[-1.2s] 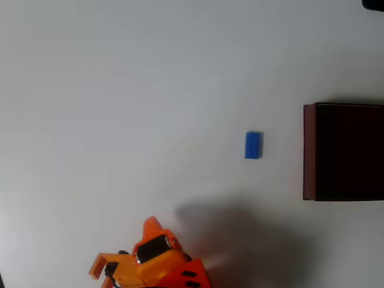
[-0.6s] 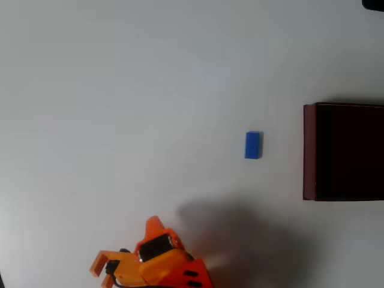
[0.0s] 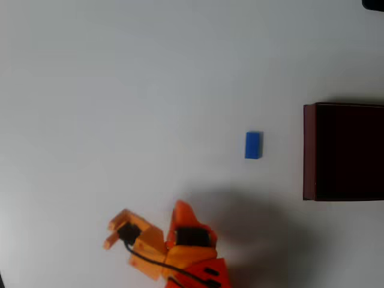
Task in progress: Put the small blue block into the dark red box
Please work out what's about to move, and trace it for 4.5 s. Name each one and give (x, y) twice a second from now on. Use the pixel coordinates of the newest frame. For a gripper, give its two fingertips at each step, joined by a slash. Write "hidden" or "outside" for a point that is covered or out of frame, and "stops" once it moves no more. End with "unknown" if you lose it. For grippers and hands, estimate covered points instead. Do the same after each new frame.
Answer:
small blue block: (253, 145) (253, 145) (253, 145) hidden hidden hidden hidden hidden hidden (338, 157)
gripper: (177, 211)/(178, 207) (212, 201)/(232, 196) (228, 185)/(248, 184) (235, 159)/(256, 160) (243, 158)/(263, 159) (239, 152)/(259, 153) (242, 151)/(249, 151) (338, 183)/(346, 184) (342, 163)/(357, 163) (305, 171)/(308, 170)

